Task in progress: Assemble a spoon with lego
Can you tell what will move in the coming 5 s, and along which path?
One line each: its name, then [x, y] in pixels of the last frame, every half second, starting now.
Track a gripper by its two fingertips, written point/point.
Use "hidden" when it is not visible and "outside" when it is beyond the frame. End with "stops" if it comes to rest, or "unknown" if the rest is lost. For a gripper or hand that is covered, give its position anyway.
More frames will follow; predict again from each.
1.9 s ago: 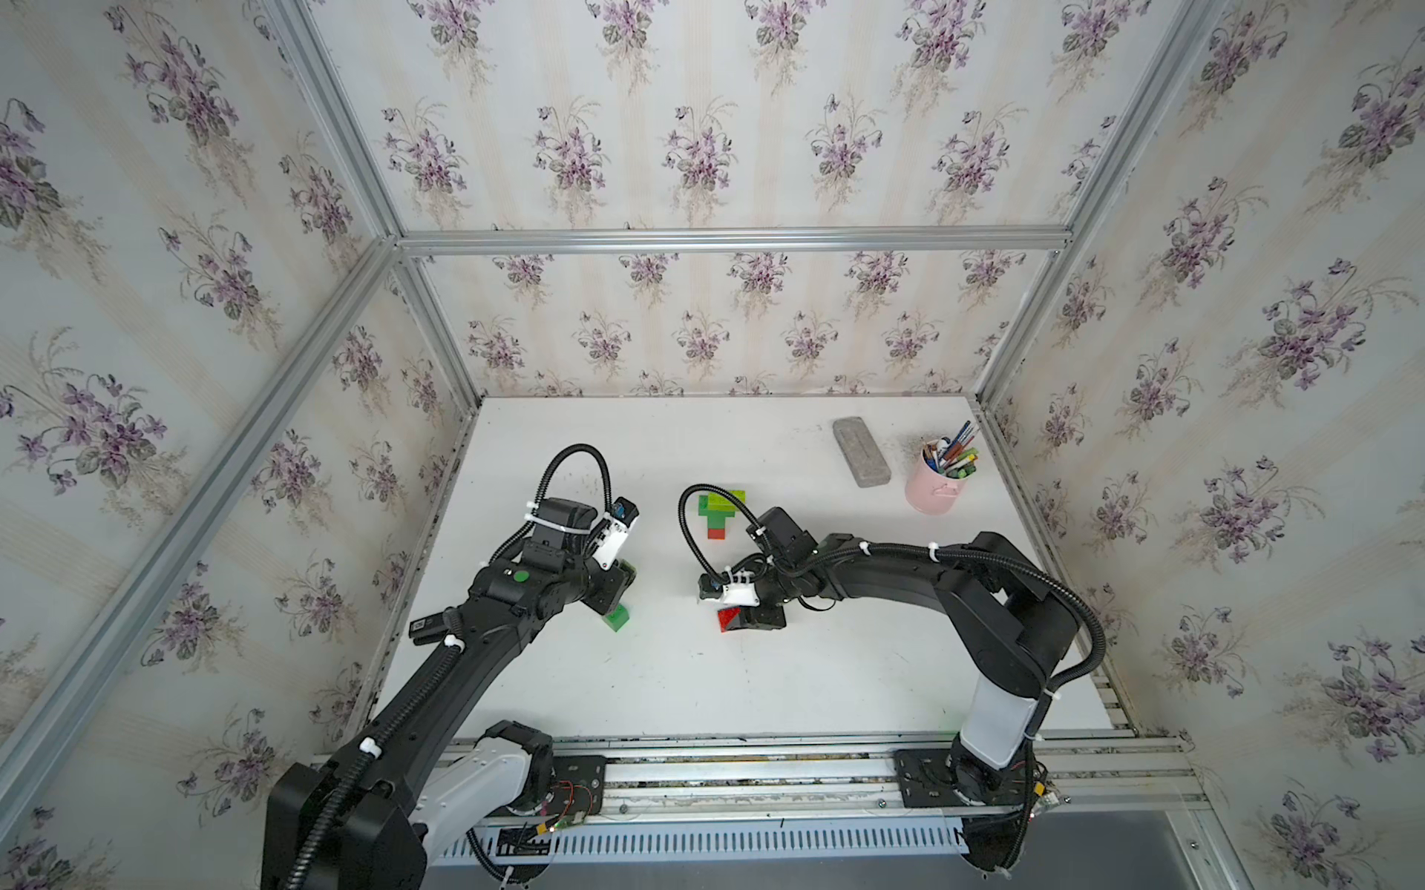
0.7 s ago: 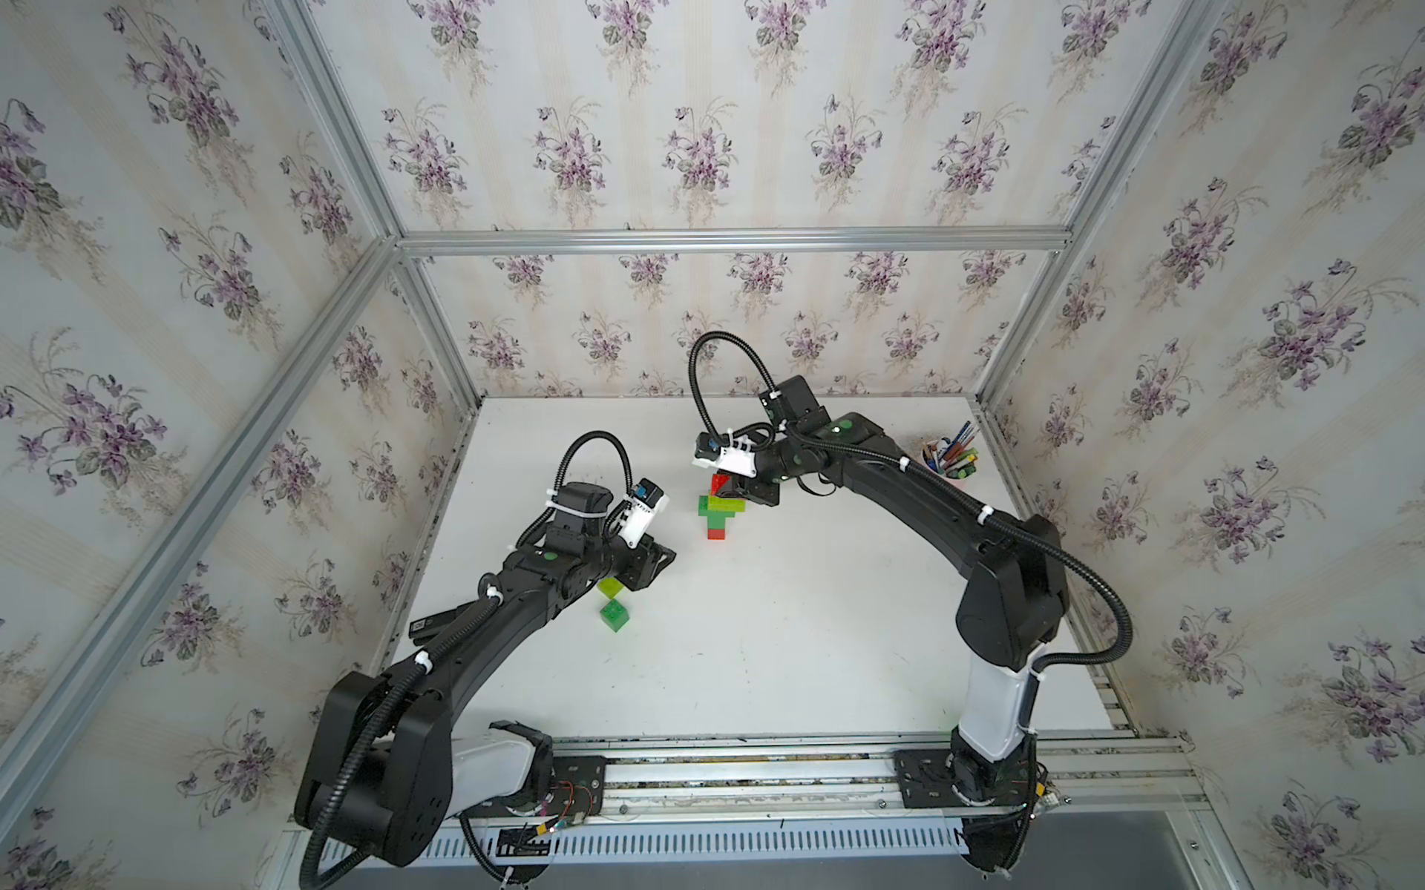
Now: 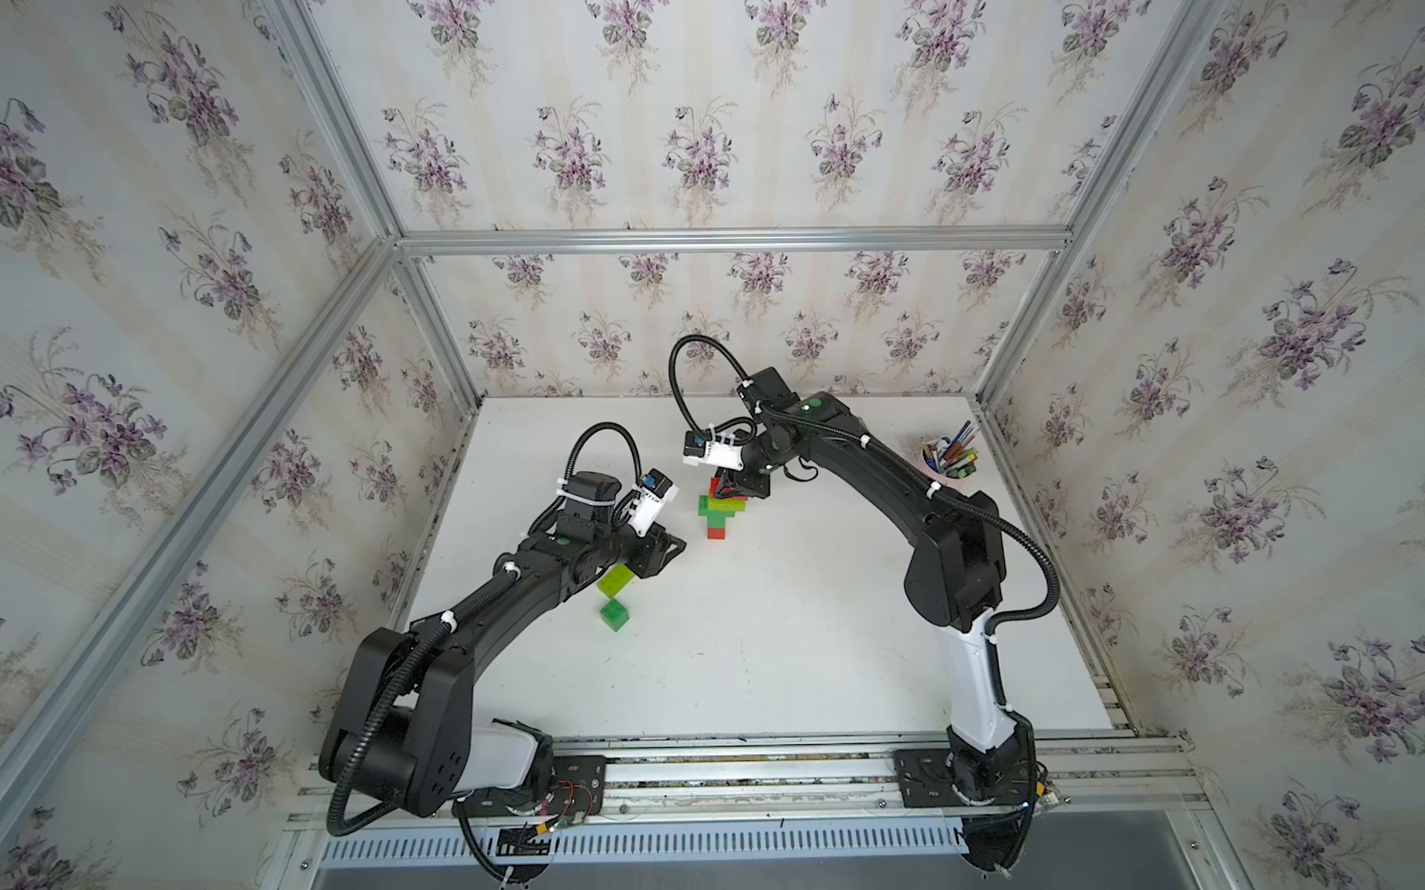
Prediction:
robot's left gripper: [665, 532]/[684, 546] [665, 531]/[684, 545] [665, 531]/[684, 545] [664, 530]/[683, 545] [663, 531]/[682, 545] [660, 530]/[680, 544] [657, 534]/[678, 548] [636, 534]/[665, 549] [599, 563]/[632, 579] [604, 600]/[632, 623] [619, 608]/[628, 617]
robot's right gripper: [717, 494]/[718, 479] [717, 497]/[718, 482] [716, 500]/[717, 484] [716, 503]/[717, 488] [722, 510]/[725, 481] [733, 510]/[738, 476] [743, 506]/[749, 471] [754, 521]/[761, 476] [790, 522]/[806, 473] [797, 512]/[817, 463] [800, 510]/[821, 461]

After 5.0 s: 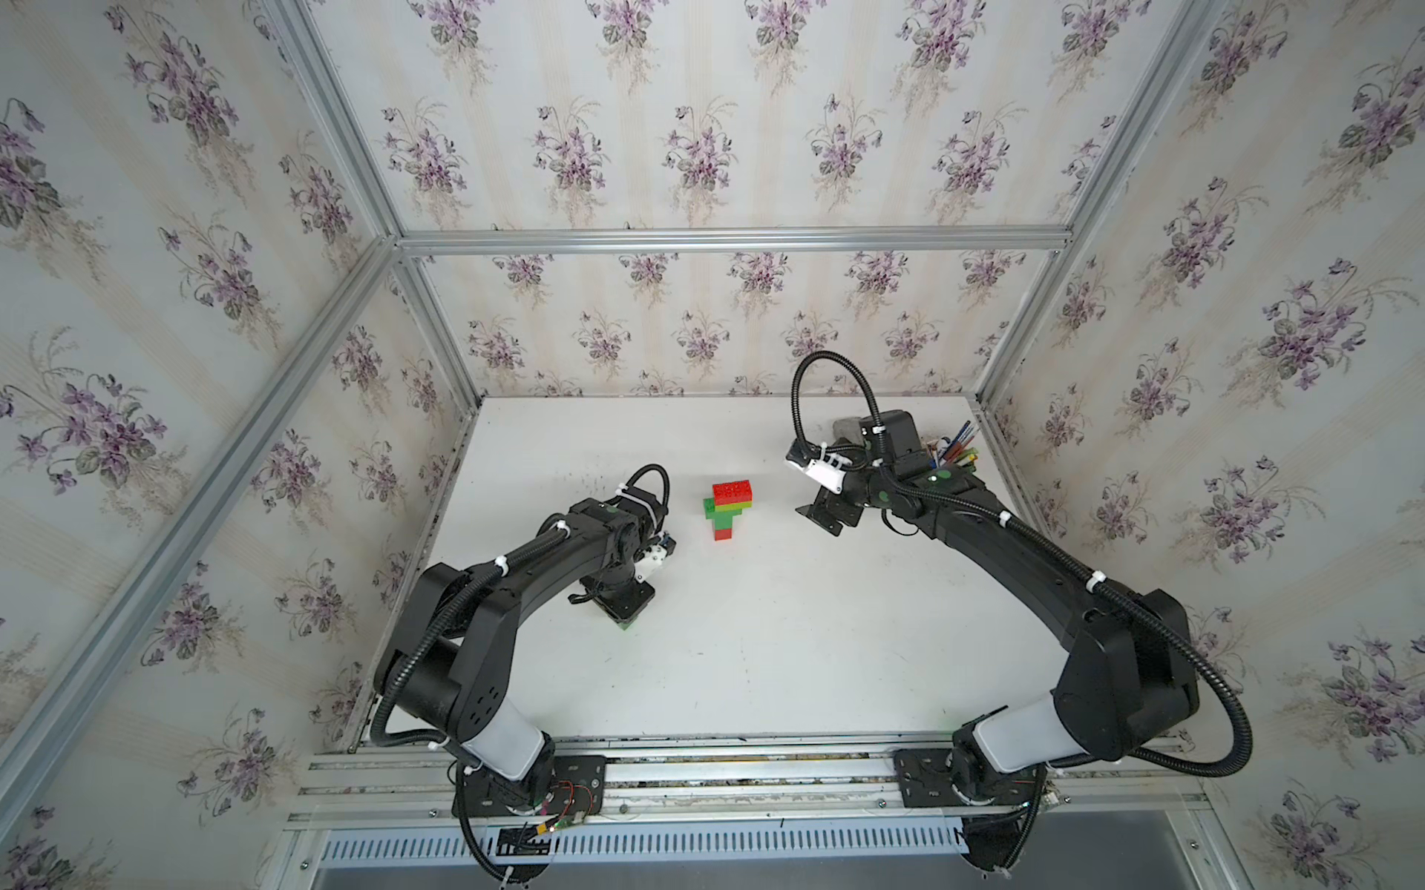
robot's left gripper: [617, 609]/[627, 618] [668, 598]/[680, 611] [695, 606]/[707, 620] [694, 606]/[712, 626] [694, 613]/[711, 628] [697, 610]/[714, 624] [700, 603]/[714, 615] [681, 514]/[692, 529] [694, 497]/[700, 513] [697, 489]/[701, 505] [698, 486]/[702, 501]
robot's right gripper: [799, 510]/[821, 461] [816, 500]/[853, 469] [817, 485]/[856, 463] [819, 489]/[858, 467] [820, 493]/[858, 469] [819, 491]/[856, 467] [812, 486]/[848, 468] [770, 496]/[788, 516] [745, 478]/[761, 503] [734, 489]/[751, 515] [728, 488]/[745, 514]

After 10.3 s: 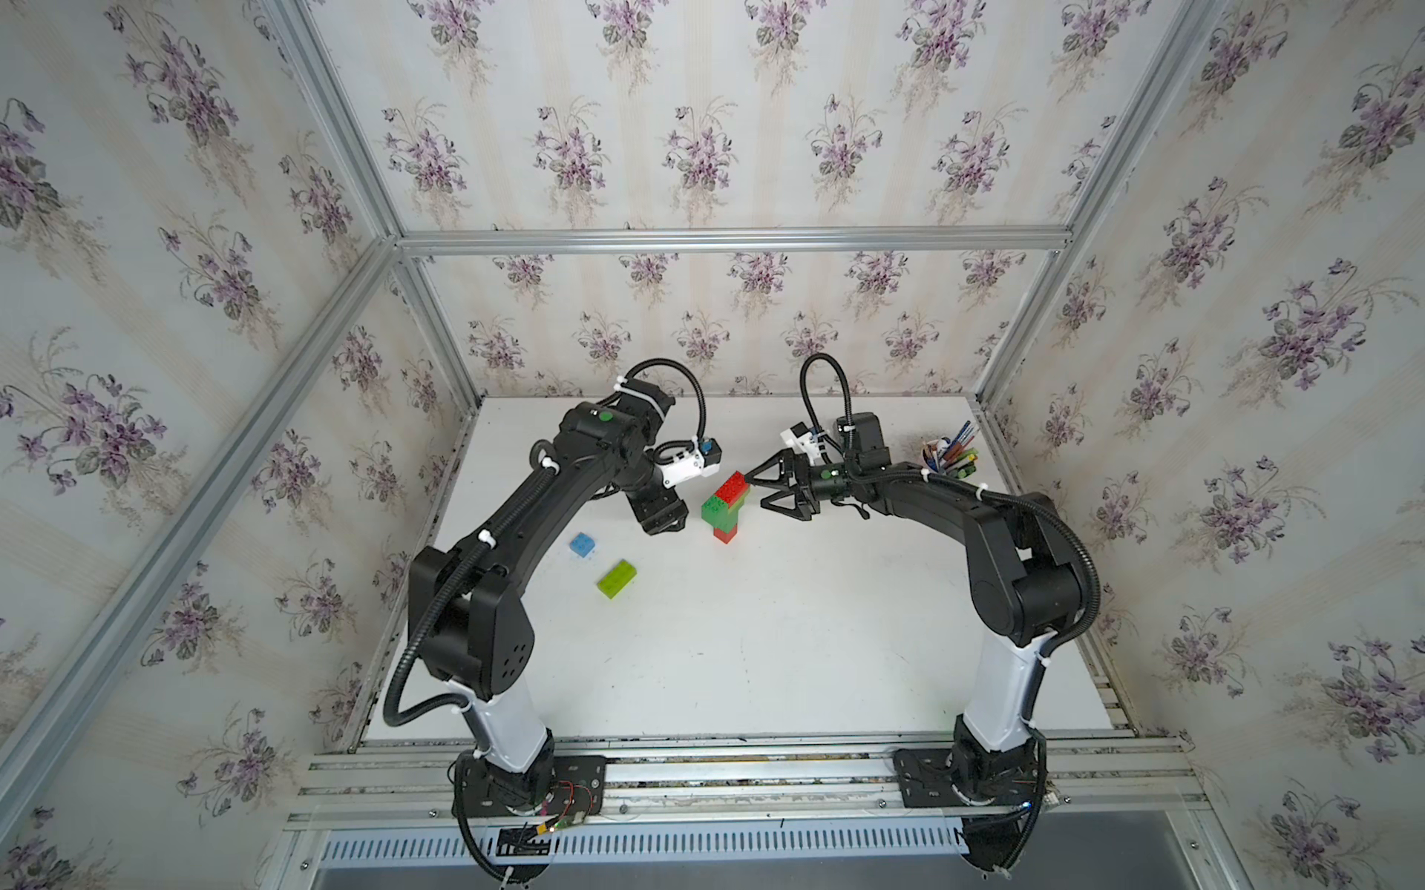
robot's left gripper: [663, 494]/[680, 527] [664, 524]/[695, 556] [687, 492]/[722, 522] [674, 483]/[711, 513] [655, 485]/[692, 517] [604, 547]/[634, 573] [605, 570]/[624, 586] [605, 573]/[617, 583] [672, 577]/[681, 593] [743, 617]/[749, 633] [717, 566]/[734, 597]
robot's right gripper: [746, 479]/[762, 503] [753, 439]/[771, 461] [779, 438]/[798, 462] [781, 438]/[799, 462] [782, 441]/[800, 464] [782, 440]/[800, 464] [784, 439]/[804, 462] [793, 437]/[813, 459] [828, 439]/[857, 441] [843, 451]/[876, 442] [834, 476]/[870, 439]

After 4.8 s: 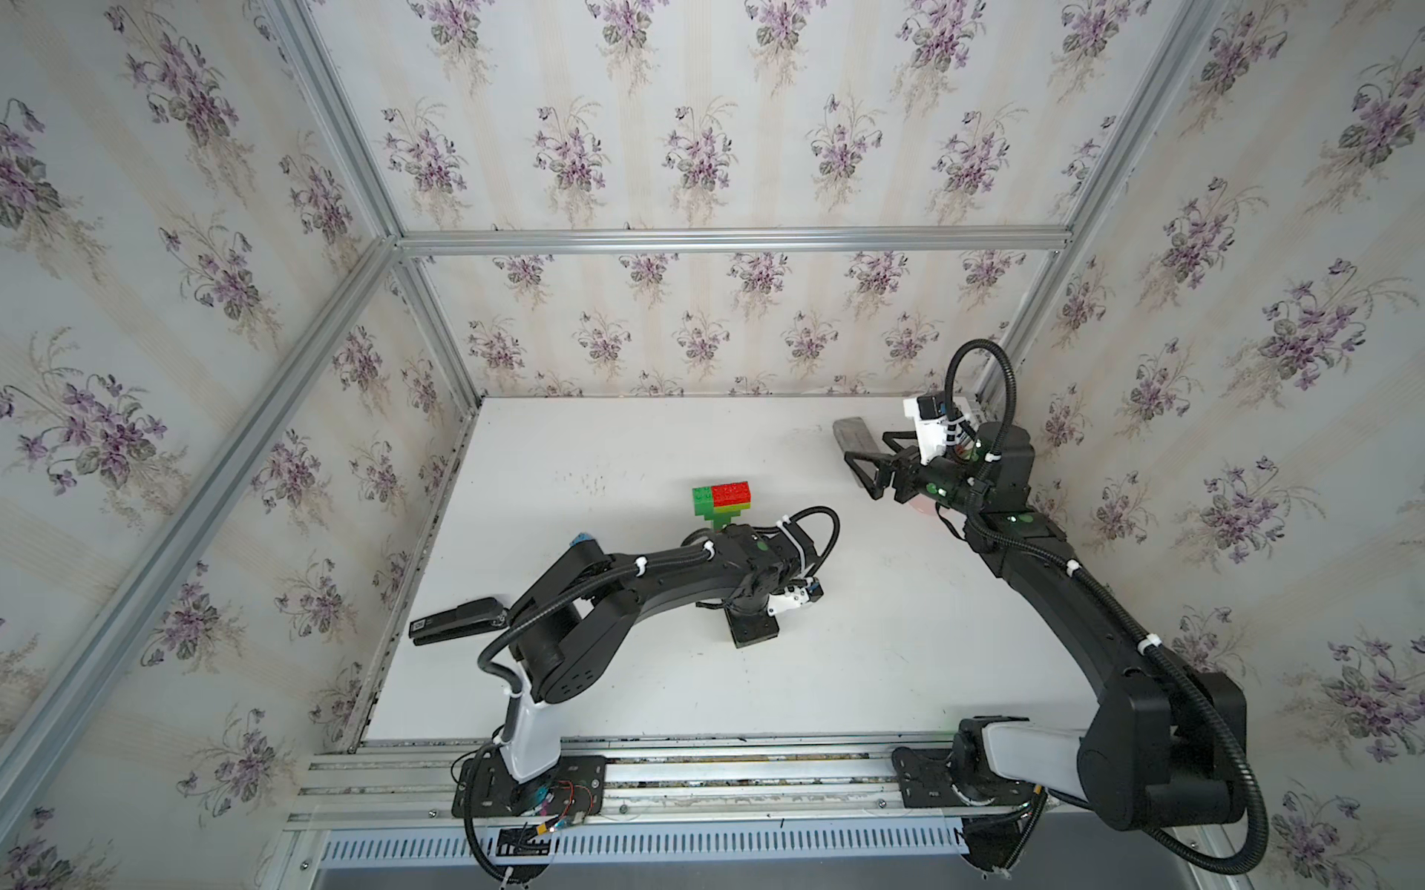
long lime lego brick: hidden hidden [748, 627] [749, 616] [769, 577] [795, 540] [791, 526] [748, 491] [721, 477] stops
robot's left gripper: [743, 612]/[752, 640] [619, 542]/[646, 564] [579, 552]/[610, 567] [587, 553]/[617, 567] [653, 528]/[680, 543] [678, 505]/[704, 518] [668, 502]/[695, 512] [655, 523]/[681, 540] [650, 532]/[676, 551] [639, 540]/[667, 558] [639, 541]/[667, 559]
robot's right gripper: [847, 455]/[884, 436] [759, 574]/[767, 518] [748, 642]/[741, 604] [746, 631]/[743, 614] [770, 576]/[770, 558] [792, 544]/[794, 526] [788, 530]/[790, 513] [747, 500]/[749, 483] [712, 482]/[715, 466] stops

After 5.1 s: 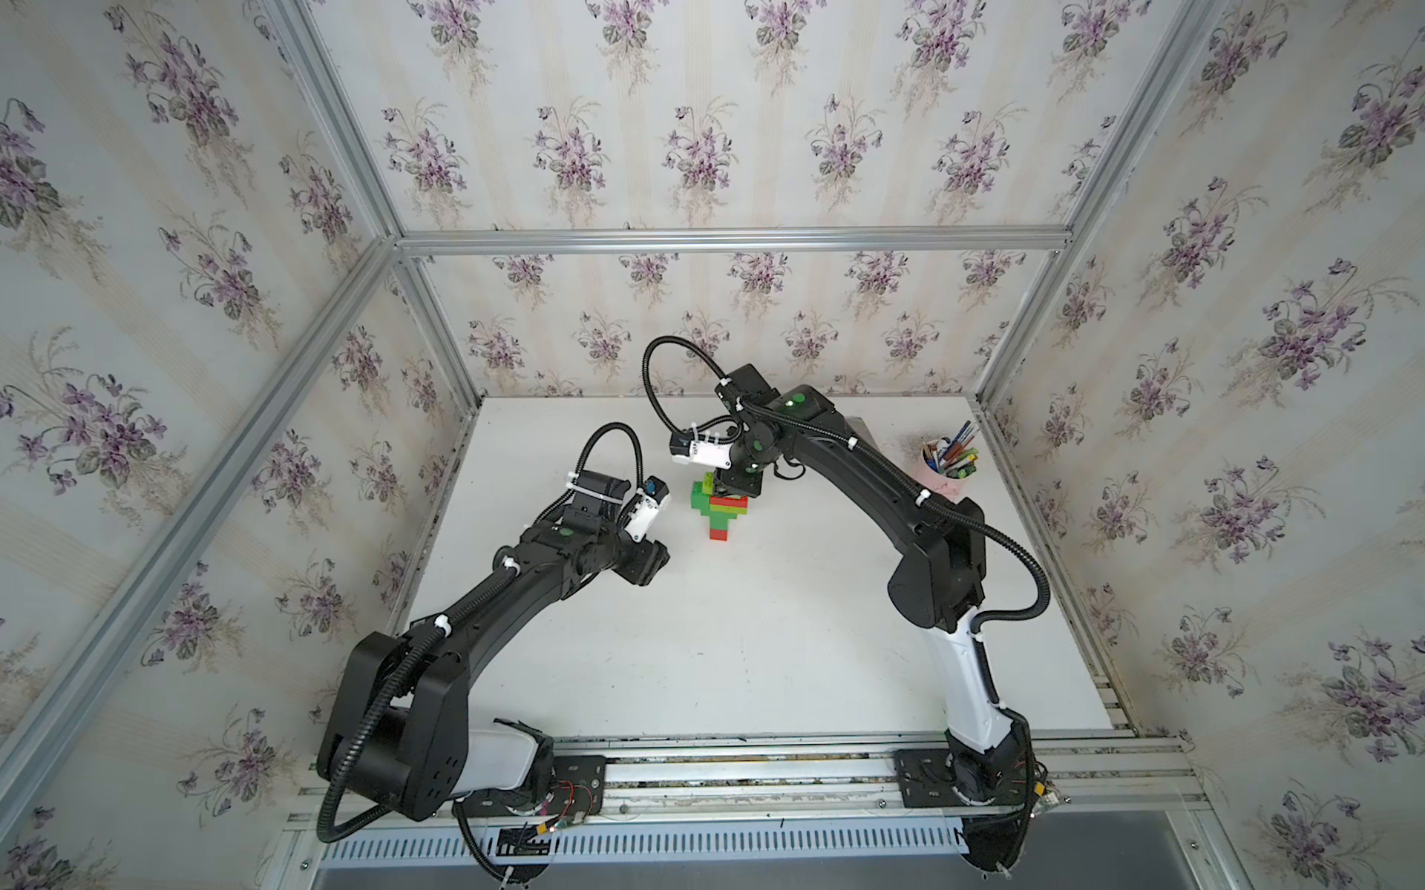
robot's left gripper: [639, 541]/[667, 559] [639, 542]/[667, 560] [639, 542]/[667, 559] [638, 542]/[666, 560] [636, 539]/[664, 556] [588, 526]/[624, 541] [568, 533]/[601, 550] [580, 543]/[592, 550] [648, 566]/[661, 578] [693, 612]/[709, 627] [684, 591]/[715, 615]
robot's right gripper: [717, 491]/[720, 476] [717, 493]/[720, 478] [716, 494]/[719, 479] [714, 498]/[717, 483] [719, 501]/[725, 469] [722, 490]/[730, 452] [743, 484]/[752, 444] [753, 482]/[763, 442] [803, 501]/[817, 464] [804, 500]/[820, 463] [806, 512]/[824, 474]

